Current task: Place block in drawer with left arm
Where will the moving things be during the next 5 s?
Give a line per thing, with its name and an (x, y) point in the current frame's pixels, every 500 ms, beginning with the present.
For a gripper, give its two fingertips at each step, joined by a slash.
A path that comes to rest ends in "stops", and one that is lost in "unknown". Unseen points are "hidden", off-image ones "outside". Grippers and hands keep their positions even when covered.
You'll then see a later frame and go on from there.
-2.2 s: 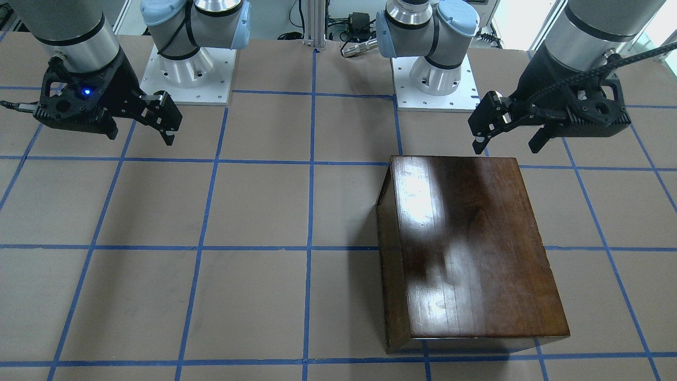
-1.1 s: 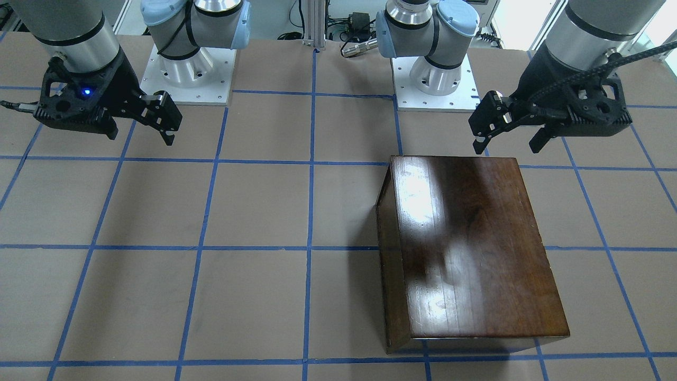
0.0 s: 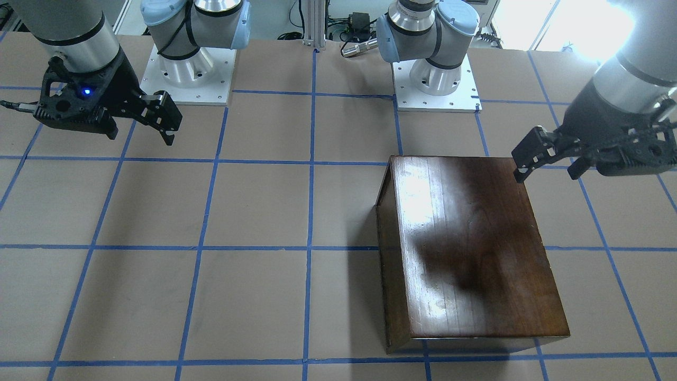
wooden drawer: (474, 252) (474, 252) (474, 252) (474, 252) (474, 252) (475, 252) (476, 252) (486, 252) (495, 252) (504, 252) (515, 252)
robot's left gripper: (568, 178)/(518, 180) (607, 229)/(560, 232) (621, 268)/(575, 267) (601, 266)/(562, 261) (577, 262)/(542, 254) (564, 260)/(532, 252) (565, 261)/(537, 254) (577, 259)/(549, 253) (585, 257)/(557, 252) (596, 255)/(568, 252) (606, 254)/(578, 251)

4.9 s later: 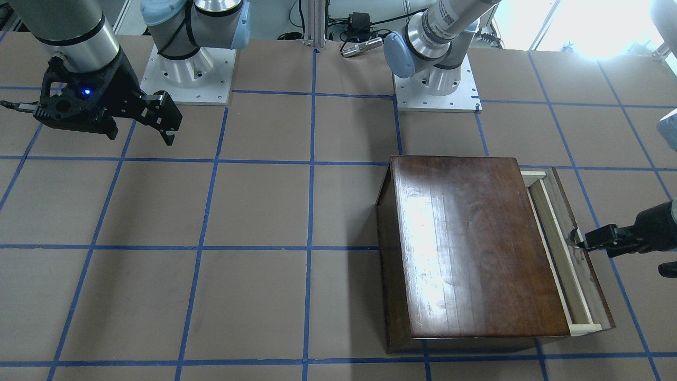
wooden drawer: (514, 252) (521, 252) (527, 252) (533, 251) stops
robot's left gripper: (605, 254)/(577, 251) (610, 253)/(581, 250) (618, 252)/(589, 249) (623, 251)/(594, 249) (631, 246)/(601, 245) (634, 244)/(603, 243) (642, 241)/(607, 240) (674, 232)/(638, 232) outside/(674, 251) outside outside

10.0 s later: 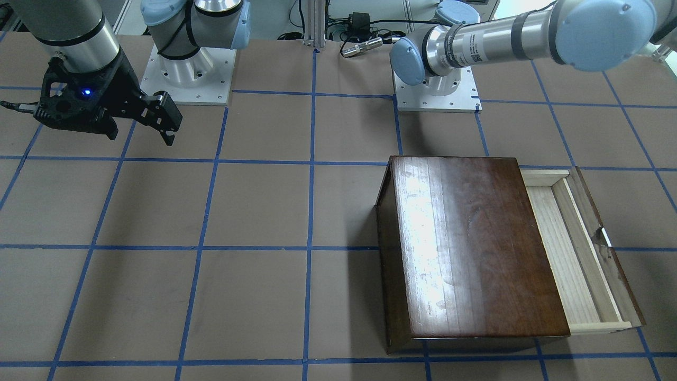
yellow block: hidden hidden hidden (613, 235) (601, 239) (581, 246) (567, 250) (562, 251) stops
robot's left gripper: outside outside outside/(675, 232) (645, 235)/(619, 235) (602, 250)/(578, 251) (584, 255)/(560, 255) (574, 254)/(550, 254) (578, 252)/(544, 252) (591, 238)/(550, 238) (589, 191)/(544, 192) (539, 148)/(491, 149)

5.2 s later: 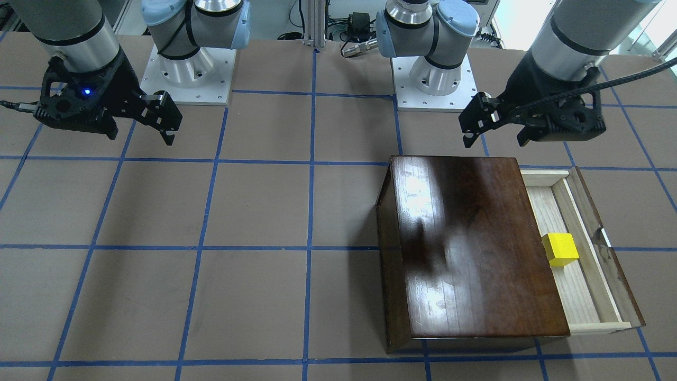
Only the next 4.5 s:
robot's left gripper: (517, 143)/(468, 145) (493, 137)/(443, 136) (494, 135)/(444, 134) (499, 135)/(448, 135) (502, 137)/(450, 138) (502, 147)/(450, 147) stops

